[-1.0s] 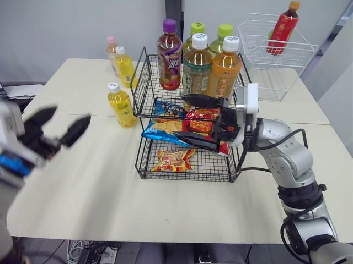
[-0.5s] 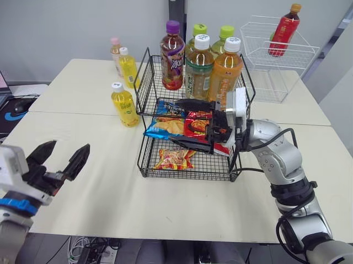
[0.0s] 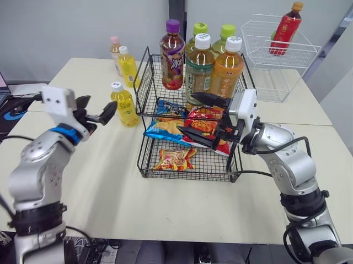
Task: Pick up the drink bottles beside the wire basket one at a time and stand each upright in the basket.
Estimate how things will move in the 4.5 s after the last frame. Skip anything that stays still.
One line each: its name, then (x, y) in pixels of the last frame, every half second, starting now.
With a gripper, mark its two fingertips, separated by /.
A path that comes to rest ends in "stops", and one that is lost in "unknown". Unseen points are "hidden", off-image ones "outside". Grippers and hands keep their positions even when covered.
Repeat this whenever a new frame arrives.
yellow lemon drink bottle with white cap: (123, 106) (123, 106) (123, 106) (125, 91) (131, 53) (140, 37) (155, 54) (166, 68) (169, 68) (170, 69)
left gripper: (90, 96)/(116, 101) (101, 90)/(121, 94) (111, 84)/(125, 88) (117, 80)/(128, 84) outside outside outside (142, 25)/(160, 44) (97, 80)/(118, 91) (70, 112)/(92, 119)
right gripper: (190, 95)/(176, 127) (193, 94)/(178, 126) (197, 94)/(180, 125) (199, 93)/(181, 123) (199, 89)/(180, 119) (200, 86)/(180, 117) (201, 85)/(181, 115) (212, 86)/(190, 115) (260, 100)/(238, 119) (289, 109)/(266, 122)

